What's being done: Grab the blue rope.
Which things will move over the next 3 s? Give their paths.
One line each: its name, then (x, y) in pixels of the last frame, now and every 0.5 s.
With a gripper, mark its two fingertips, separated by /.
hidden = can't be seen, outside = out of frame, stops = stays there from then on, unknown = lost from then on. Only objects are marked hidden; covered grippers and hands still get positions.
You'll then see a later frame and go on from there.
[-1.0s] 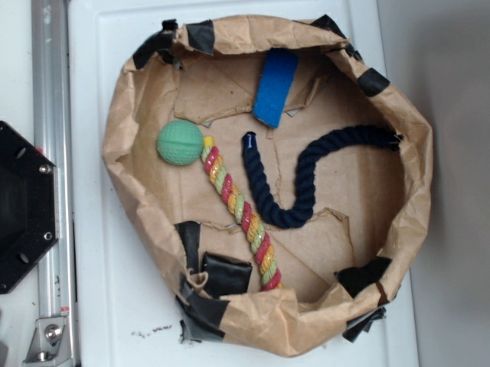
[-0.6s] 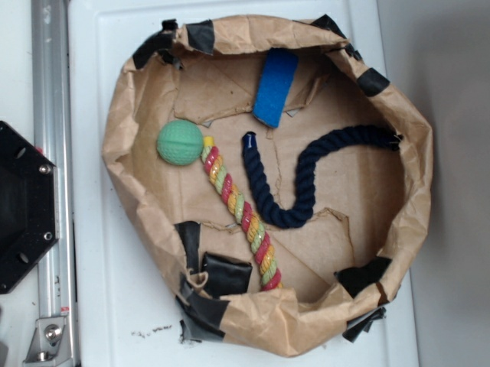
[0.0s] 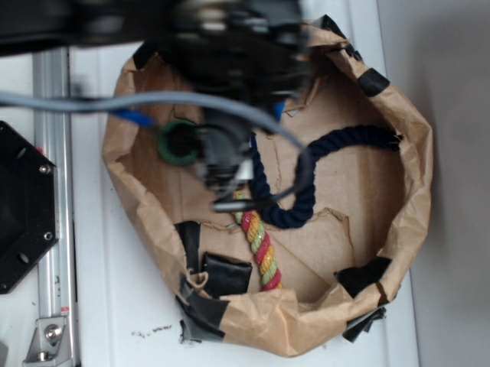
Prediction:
dark blue rope: (309, 171) (309, 171) (309, 171) (309, 171) (308, 171) (308, 175) (277, 207)
black robot gripper: (224, 141)/(230, 80) (294, 164)/(295, 103) (317, 164)/(306, 112) (340, 164)/(318, 121) (334, 154)/(319, 128) (330, 156)/(320, 138) (308, 193)/(302, 175)

